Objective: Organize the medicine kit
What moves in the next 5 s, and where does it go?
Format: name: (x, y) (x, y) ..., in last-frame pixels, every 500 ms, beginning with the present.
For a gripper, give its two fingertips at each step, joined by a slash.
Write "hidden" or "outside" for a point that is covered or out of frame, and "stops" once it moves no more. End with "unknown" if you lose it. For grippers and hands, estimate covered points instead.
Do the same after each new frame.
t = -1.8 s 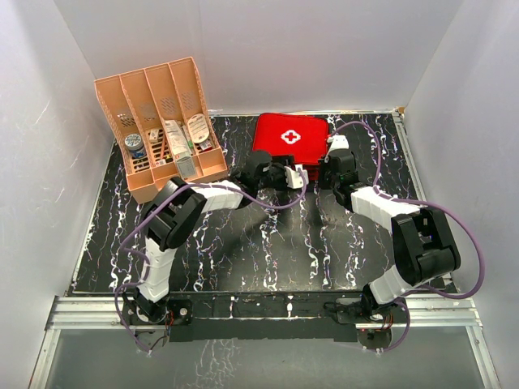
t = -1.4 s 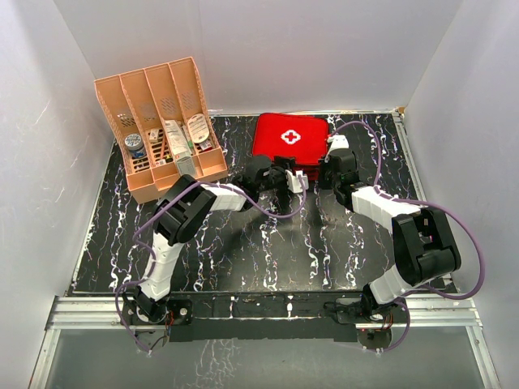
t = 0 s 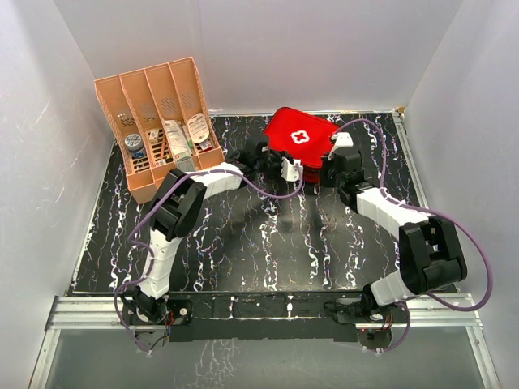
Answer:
red first aid kit: (298, 145) (286, 151) (280, 151) (276, 153) (274, 155) (273, 157) (272, 158) (271, 160) (270, 164) (270, 168) (265, 180)
robot's left gripper: (289, 157)/(289, 158) (268, 164)/(268, 164) (265, 165)/(265, 165) (273, 163)/(274, 164) (272, 168)/(273, 169) (273, 169)/(273, 170) (273, 172)/(273, 172) (273, 172)/(273, 173) (275, 175)/(275, 176) (272, 182)/(272, 183) (256, 202)/(256, 202)
robot's right gripper: (321, 173)/(321, 173) (347, 174)/(347, 174) (329, 180)/(335, 180) (306, 179)/(314, 178) (302, 173)/(310, 172) (301, 177)/(309, 176) (299, 176)/(307, 176) (301, 175)/(301, 175) (306, 177)/(306, 177) (315, 183)/(315, 183) (332, 181)/(332, 181)

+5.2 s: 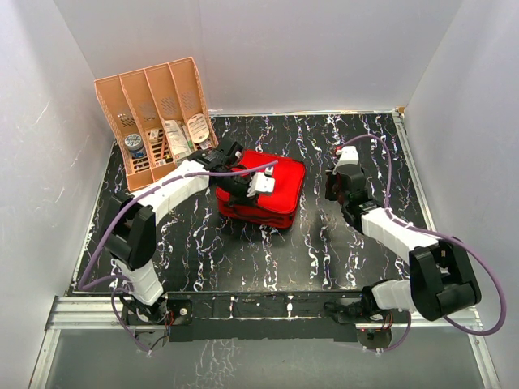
red first aid kit: (262, 188) (267, 181) (266, 181) (266, 181) (266, 182) (265, 182) (264, 182) (262, 182) (263, 189) (260, 204) (256, 215)
robot's left gripper: (256, 205)/(256, 206) (265, 191)/(265, 192) (266, 189)/(266, 190) (266, 190)/(266, 191) (265, 191)/(265, 191) (265, 191)/(265, 191) (263, 192)/(263, 192) (262, 192)/(262, 193) (262, 201)/(262, 202) (251, 227)/(251, 228) (241, 240)/(240, 240)
robot's right gripper: (328, 183)/(329, 183) (316, 194)/(323, 192) (300, 202)/(306, 199) (298, 206)/(304, 202) (296, 204)/(301, 201) (299, 200)/(305, 196) (296, 201)/(301, 198) (298, 199)/(298, 199) (305, 203)/(305, 203) (309, 207)/(309, 207) (310, 209)/(310, 209)

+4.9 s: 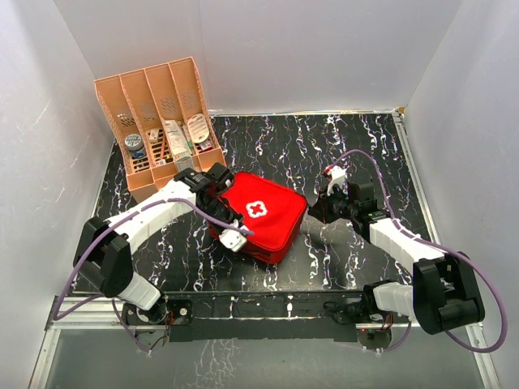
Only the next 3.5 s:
red first aid kit: (257, 216) (252, 215) (249, 214) (246, 211) stops
robot's left gripper: (243, 238)/(242, 238) (239, 240)/(238, 241) (239, 238)/(239, 239) (238, 236)/(238, 237) (240, 236)/(239, 236) (254, 235)/(240, 247) (273, 190)/(262, 219) (216, 143)/(238, 160)
robot's right gripper: (310, 210)/(310, 210) (304, 200)/(304, 200) (299, 194)/(299, 194) (293, 188)/(293, 188) (291, 184)/(291, 184) (307, 170)/(310, 169) (314, 152)/(336, 147) (316, 161)/(341, 161)

